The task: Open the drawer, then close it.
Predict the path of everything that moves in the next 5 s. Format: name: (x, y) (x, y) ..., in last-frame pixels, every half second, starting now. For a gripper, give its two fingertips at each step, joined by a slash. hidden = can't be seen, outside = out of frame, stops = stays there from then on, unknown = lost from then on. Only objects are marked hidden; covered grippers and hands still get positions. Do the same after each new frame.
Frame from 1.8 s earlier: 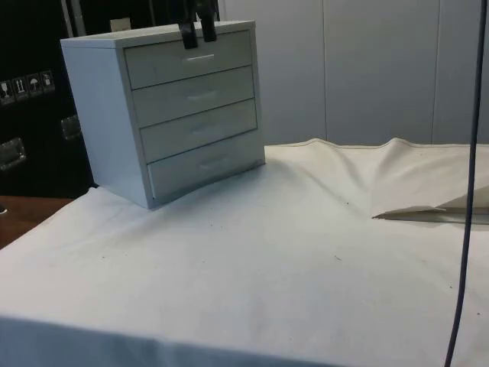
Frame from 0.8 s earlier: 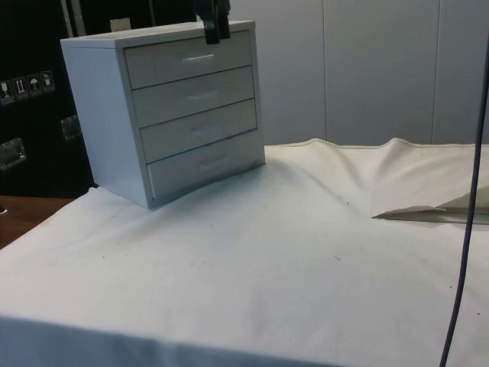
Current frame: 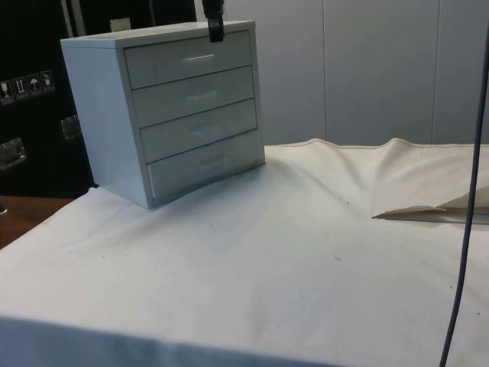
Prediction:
black robot gripper: (218, 35)/(217, 41) (213, 42)/(216, 48) (208, 48)/(215, 56) (205, 52)/(217, 63) (209, 50)/(225, 63) (203, 50)/(221, 65) (200, 49)/(220, 65) (199, 49)/(221, 66) (200, 50)/(226, 69) (199, 50)/(227, 69) (196, 49)/(226, 69)

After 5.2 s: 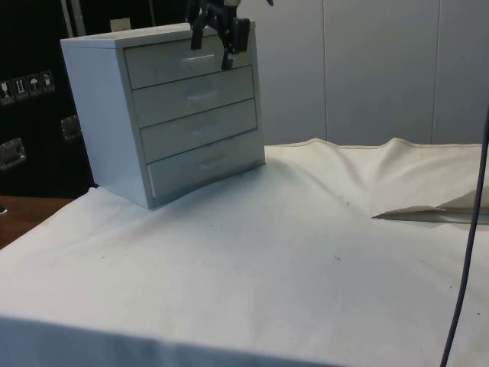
black robot gripper: (196, 48)/(226, 69) (199, 51)/(229, 71) (200, 53)/(229, 73) (200, 57)/(228, 77) (199, 59)/(225, 80) (201, 65)/(211, 73) (202, 66)/(207, 70) (205, 64)/(209, 67) (208, 61)/(213, 64) (212, 58)/(216, 61) (217, 63)/(221, 66)

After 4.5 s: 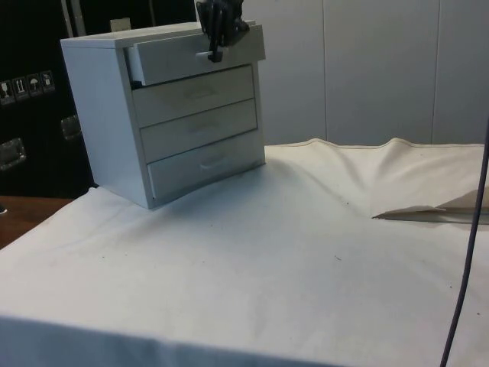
grey drawer with handle: (197, 56) (200, 58) (202, 61) (207, 63) (212, 64) (218, 65) stops
black robot gripper: (212, 58)/(216, 61) (217, 63)/(221, 66) (222, 68)/(226, 71) (232, 70)/(236, 73) (245, 71)/(250, 74) (258, 71)/(263, 74) (258, 69)/(263, 72) (256, 71)/(261, 74) (255, 70)/(260, 73) (256, 70)/(261, 73) (255, 68)/(264, 75)

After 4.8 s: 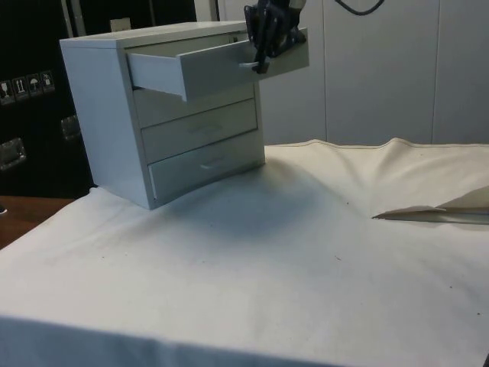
grey drawer with handle: (216, 64) (216, 70) (216, 75) (216, 80) stops
black robot gripper: (256, 70)/(261, 73) (253, 67)/(270, 79) (251, 64)/(279, 85) (252, 65)/(289, 92) (267, 79)/(306, 105) (279, 100)/(304, 116) (281, 109)/(296, 118) (281, 114)/(287, 118) (277, 112)/(281, 115) (272, 108)/(276, 111) (267, 104)/(270, 107)

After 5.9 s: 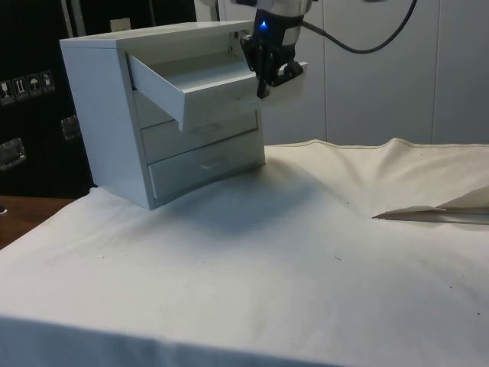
grey drawer with handle: (216, 80) (216, 80) (216, 78) (215, 75) (214, 71) (213, 68) (212, 65) (210, 63) (207, 61) (204, 61) (202, 61)
black robot gripper: (260, 95)/(264, 97) (254, 93)/(258, 95) (249, 88)/(253, 90) (247, 79)/(251, 81) (245, 71)/(249, 73) (242, 64)/(245, 66) (238, 57)/(242, 60) (233, 54)/(237, 57) (226, 52)/(230, 54) (220, 51)/(223, 53) (214, 52)/(217, 53)

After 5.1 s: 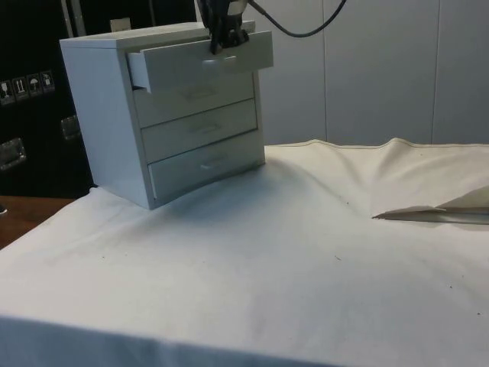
grey drawer with handle: (202, 61) (199, 61) (197, 61) (195, 60) stops
black robot gripper: (212, 52)/(216, 54) (204, 52)/(208, 54) (201, 53)/(205, 54) (201, 55)/(205, 56) (199, 55)/(203, 57) (197, 55)/(201, 56) (199, 54)/(202, 56) (206, 53)/(210, 54) (215, 50)/(219, 51) (223, 46)/(227, 48) (229, 44)/(233, 45)

